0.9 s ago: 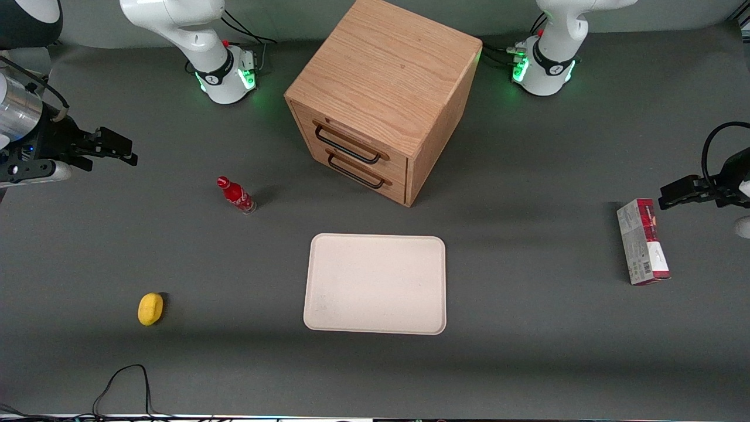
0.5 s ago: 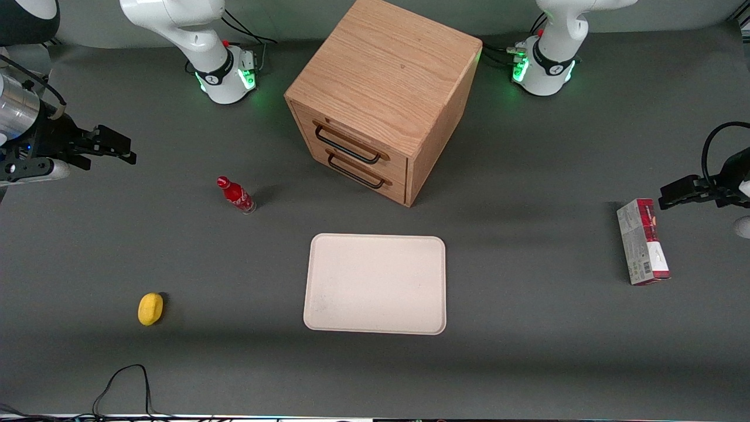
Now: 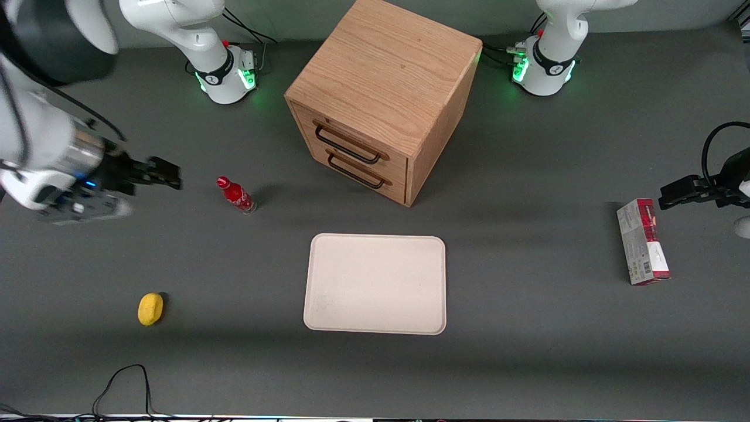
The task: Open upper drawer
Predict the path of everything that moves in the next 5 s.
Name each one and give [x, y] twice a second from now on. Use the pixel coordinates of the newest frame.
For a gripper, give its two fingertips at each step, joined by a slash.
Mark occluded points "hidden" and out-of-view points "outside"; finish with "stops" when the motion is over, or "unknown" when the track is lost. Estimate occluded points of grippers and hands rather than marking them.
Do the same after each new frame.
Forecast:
upper wooden drawer with black handle: [377, 103] [377, 103] [377, 103] [377, 103] [377, 103] [377, 103] [377, 103] [377, 103] [373, 110] [357, 134] [348, 148]
gripper: [135, 190]/[178, 185] [220, 206]/[261, 195] [266, 191]/[304, 175] [305, 184]/[338, 161] [319, 182]/[346, 155] [323, 184]/[345, 153] [330, 179]/[350, 147] [329, 179]/[347, 148] [320, 190]/[339, 160] [296, 211]/[318, 182] [287, 227]/[311, 198]

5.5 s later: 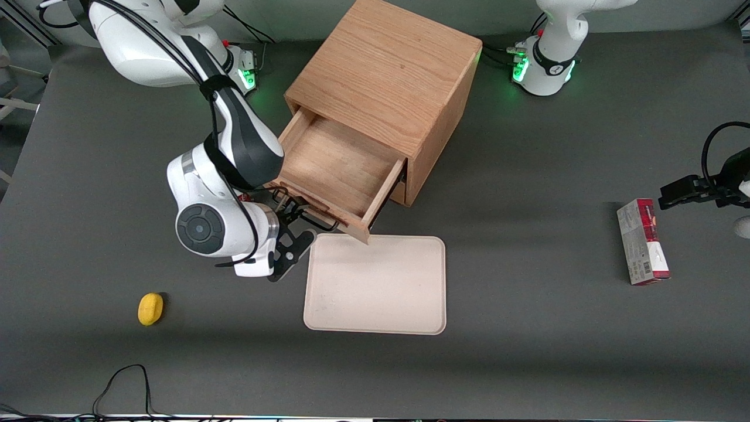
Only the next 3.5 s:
upper wooden drawer with black handle: [339, 162] [333, 170] [327, 179] [323, 184] stops
gripper: [279, 240]/[303, 213] [274, 252]/[299, 225] [263, 265]/[289, 239] [255, 271]/[282, 246] [254, 273]/[282, 247] [242, 265]/[271, 237] [175, 224]/[209, 196] [121, 182]/[161, 171]

